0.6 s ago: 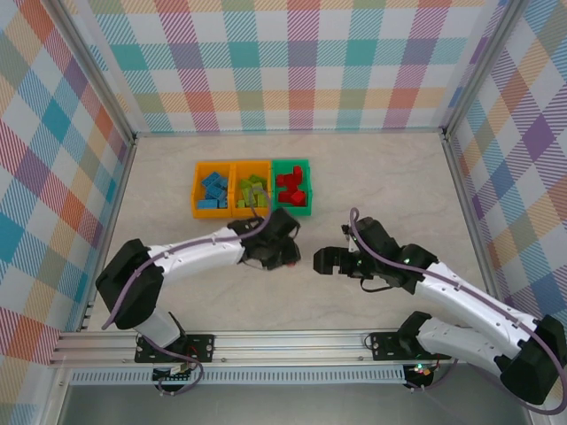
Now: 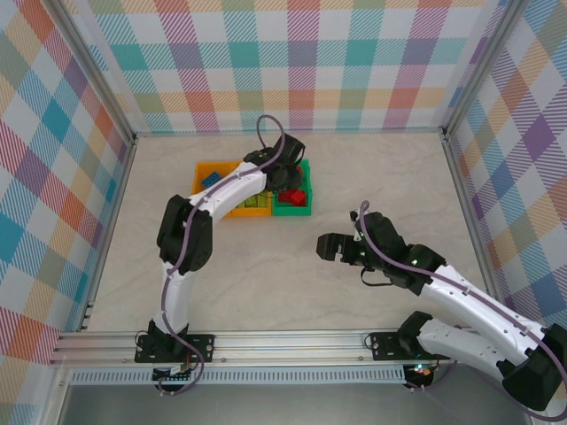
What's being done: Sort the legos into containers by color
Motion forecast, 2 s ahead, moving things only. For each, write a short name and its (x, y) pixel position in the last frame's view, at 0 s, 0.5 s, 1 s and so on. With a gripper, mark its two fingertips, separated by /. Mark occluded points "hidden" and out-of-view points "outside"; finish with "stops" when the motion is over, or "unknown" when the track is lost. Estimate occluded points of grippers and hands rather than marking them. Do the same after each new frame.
robot's left gripper: (283, 183)/(291, 181) (274, 182)/(292, 180) (214, 211)/(248, 216) (183, 219)/(217, 221) (181, 216)/(211, 215)
robot's right gripper: (320, 243)/(348, 246) (334, 225)/(364, 229) (388, 208)/(418, 219) (382, 208)/(412, 212) (378, 205)/(408, 207)

